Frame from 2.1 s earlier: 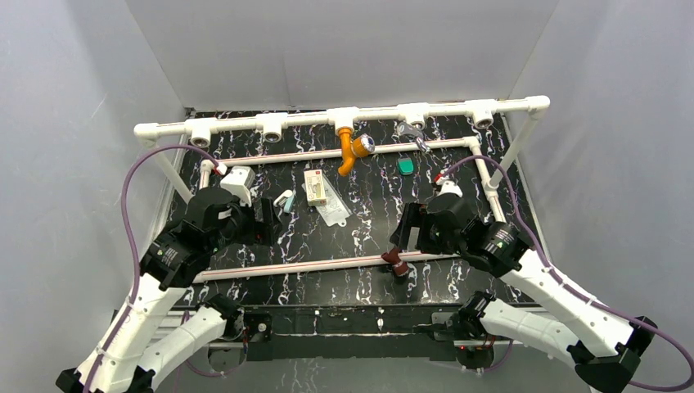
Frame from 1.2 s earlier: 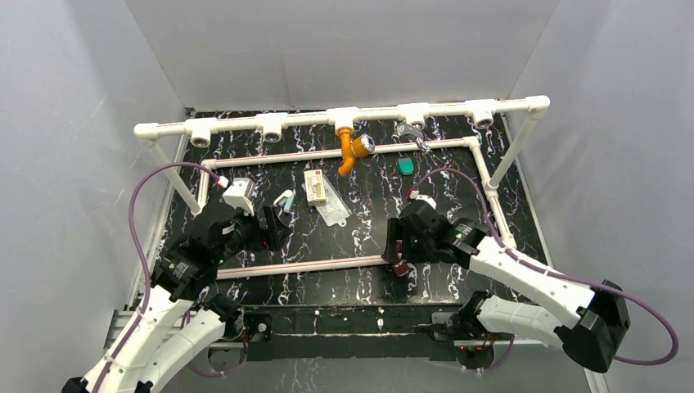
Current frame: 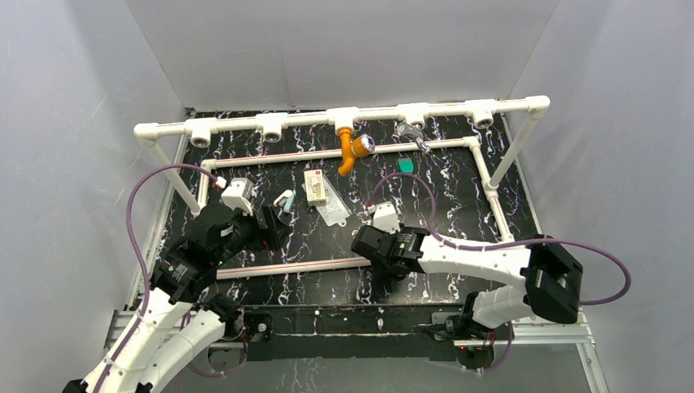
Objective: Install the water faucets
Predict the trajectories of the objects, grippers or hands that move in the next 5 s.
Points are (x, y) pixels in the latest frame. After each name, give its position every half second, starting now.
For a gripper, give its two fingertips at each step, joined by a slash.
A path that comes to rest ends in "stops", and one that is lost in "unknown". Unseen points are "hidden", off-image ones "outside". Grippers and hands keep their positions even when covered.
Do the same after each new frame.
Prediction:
brown faucet: (396, 263) (396, 263) (396, 263) hidden (366, 265) (334, 271) (319, 276) stops
robot's left gripper: (264, 221)/(290, 225) (264, 221)/(290, 225) (264, 221)/(290, 225) (267, 221)/(292, 224) (279, 228)/(301, 230) (289, 248)/(306, 249) (306, 254)/(309, 255) (308, 254)/(302, 257) (308, 256)/(302, 259) stops
robot's right gripper: (380, 259)/(398, 255) (381, 258)/(395, 254) (387, 255)/(394, 253) (382, 254)/(389, 253) (368, 259)/(374, 258) (338, 267)/(342, 264) (326, 273)/(327, 270) (329, 273)/(328, 270) (330, 270)/(329, 267) (330, 267)/(329, 265) (332, 268)/(333, 261)

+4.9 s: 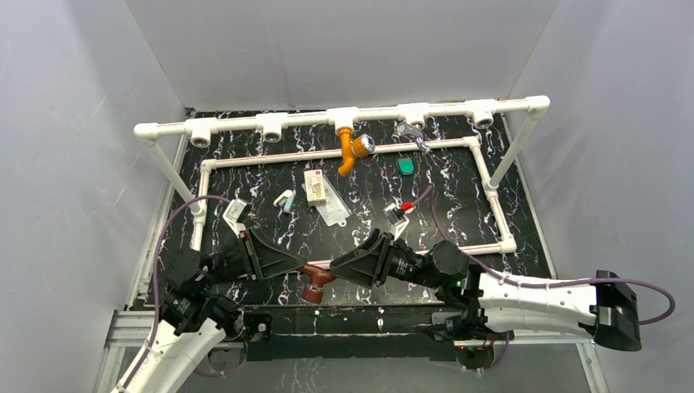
brown faucet: (316, 279) (320, 276) (322, 275) (324, 276) (325, 271) (324, 268) (324, 268) (325, 266) (331, 255) (337, 239) (331, 236)
robot's left gripper: (305, 260)/(303, 261) (309, 258)/(308, 258) (312, 263)/(312, 260) (314, 263)/(315, 258) (315, 257)/(315, 252) (315, 256)/(315, 250) (315, 255)/(315, 250) (315, 257)/(315, 248) (305, 249)/(313, 242) (293, 244)/(308, 247) (296, 245)/(310, 251)
robot's right gripper: (330, 268)/(330, 261) (338, 265)/(346, 245) (344, 283)/(346, 244) (346, 280)/(342, 248) (336, 282)/(332, 260) (329, 266)/(330, 251) (328, 262)/(328, 257) (329, 263)/(330, 257) (336, 255)/(338, 247) (340, 247)/(345, 240) (334, 245)/(337, 241)

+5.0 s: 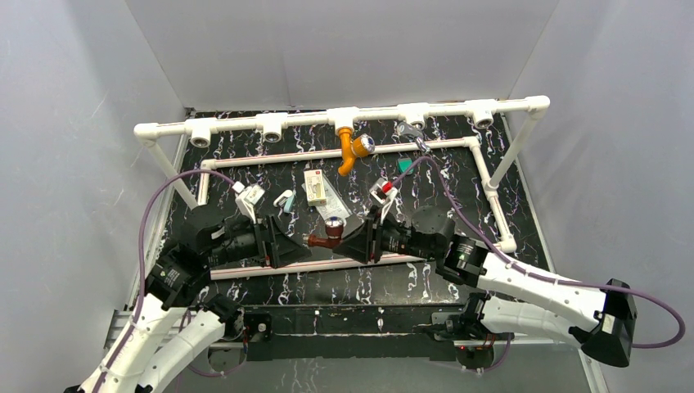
brown faucet: (331, 236) (334, 249) (337, 249) (336, 247) (336, 248) (336, 248) (336, 245) stops
robot's left gripper: (297, 246)/(311, 251) (314, 247)/(319, 252) (318, 250)/(317, 254) (318, 253)/(318, 255) (318, 254)/(318, 255) (318, 254)/(318, 255) (317, 250)/(317, 251) stops

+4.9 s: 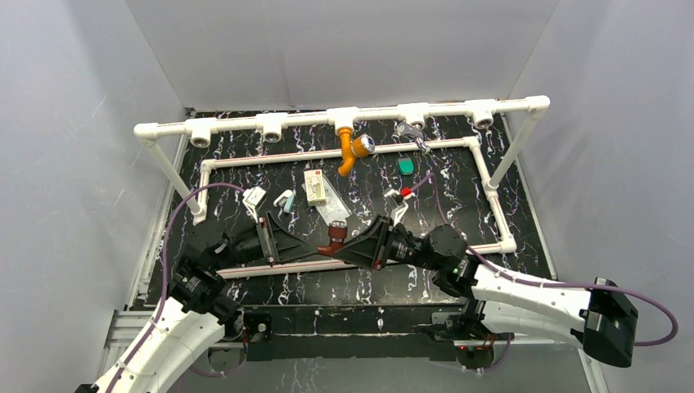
brown faucet: (336, 242) (357, 230) (406, 202) (453, 183) (462, 174) (462, 170) (446, 167) (451, 167) (461, 169) (470, 171) (477, 172)
robot's left gripper: (315, 248)/(317, 248) (308, 221)/(317, 225) (312, 154)/(328, 161) (293, 96)/(322, 103) (279, 76)/(312, 79) (278, 84)/(310, 87) (270, 83)/(302, 84) (269, 82)/(301, 82) (270, 81)/(302, 81) (264, 82)/(297, 82) (260, 82)/(293, 81)
robot's right gripper: (333, 251)/(333, 248) (360, 239)/(362, 236) (408, 211)/(414, 209) (449, 194)/(457, 193) (458, 184)/(467, 183) (457, 179)/(467, 178) (444, 178)/(452, 176) (457, 167)/(466, 167) (458, 184)/(466, 185) (471, 179)/(478, 181) (471, 180)/(478, 181)

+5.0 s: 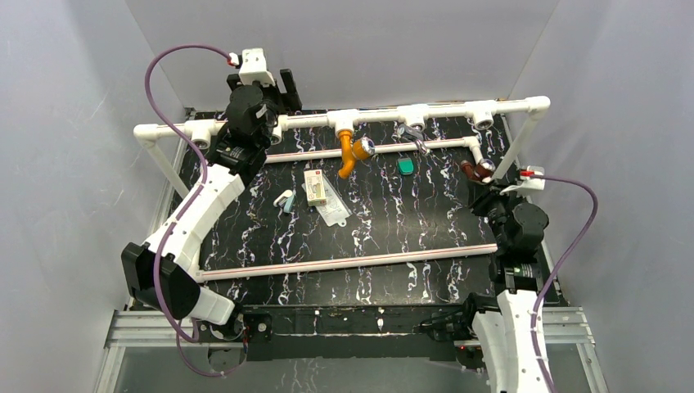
brown faucet: (477, 173) (482, 167) (487, 158) (490, 147) (492, 143) (492, 141) (492, 139) (491, 139) (491, 134) stops
robot's right gripper: (471, 179)/(478, 180) (478, 174)/(486, 173) (484, 165)/(493, 164) (487, 156)/(496, 154) (489, 152)/(498, 151) (488, 150)/(498, 149) (489, 148)/(498, 146) (489, 147)/(498, 144) (488, 144)/(497, 142) (489, 140)/(497, 139) (490, 139)/(496, 141)

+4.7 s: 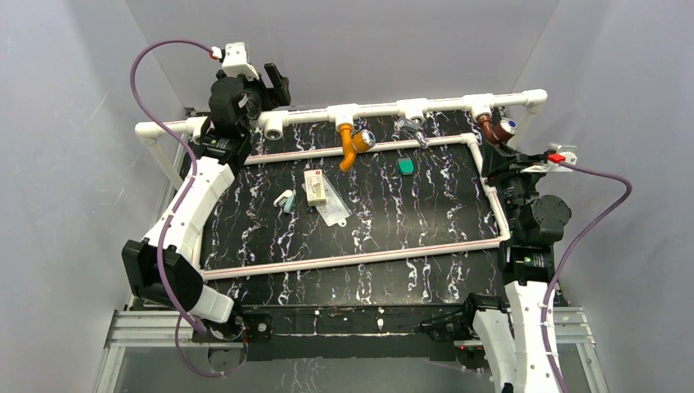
robot's right gripper: (489, 139)/(497, 140) (491, 138)/(495, 141) (490, 138)/(490, 143) (491, 138)/(488, 144) (491, 139)/(487, 144) (494, 139)/(487, 147) (496, 138)/(486, 151) (489, 139)/(480, 154) (480, 141)/(482, 155) (487, 150)/(512, 151) (480, 148)/(513, 137)

